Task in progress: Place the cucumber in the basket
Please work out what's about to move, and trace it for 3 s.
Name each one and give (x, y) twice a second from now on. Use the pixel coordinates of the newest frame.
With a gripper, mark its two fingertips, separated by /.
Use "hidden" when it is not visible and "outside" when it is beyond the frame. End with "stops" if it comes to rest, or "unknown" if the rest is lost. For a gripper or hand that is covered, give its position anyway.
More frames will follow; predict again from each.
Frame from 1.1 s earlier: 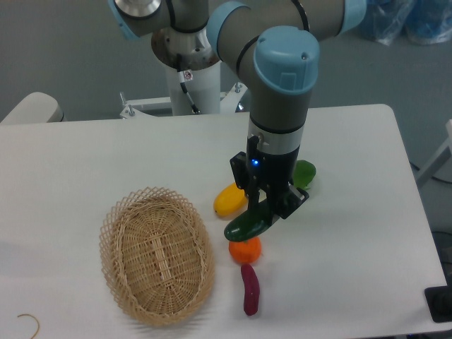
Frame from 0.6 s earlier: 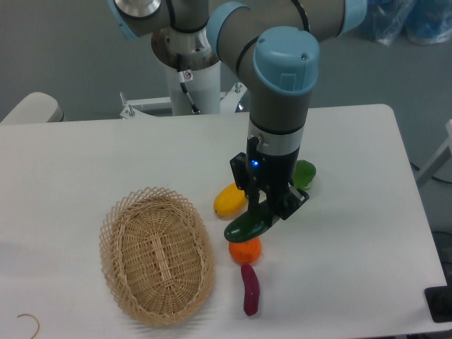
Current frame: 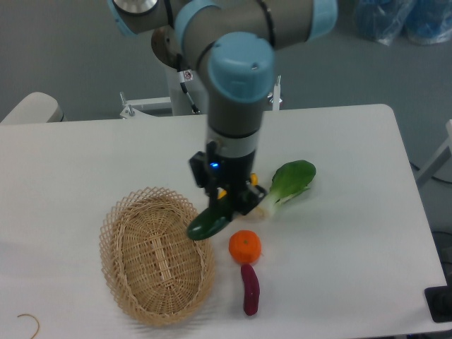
dark green cucumber: (221, 213) (167, 230) (163, 246) (162, 251) (162, 256) (162, 261) (162, 261)
black robot gripper: (213, 208)/(231, 218) (158, 226)/(177, 233) (154, 246)/(173, 250) (153, 252)/(172, 254) (145, 256)/(175, 255) (137, 258)/(185, 252) (182, 229)/(229, 237)

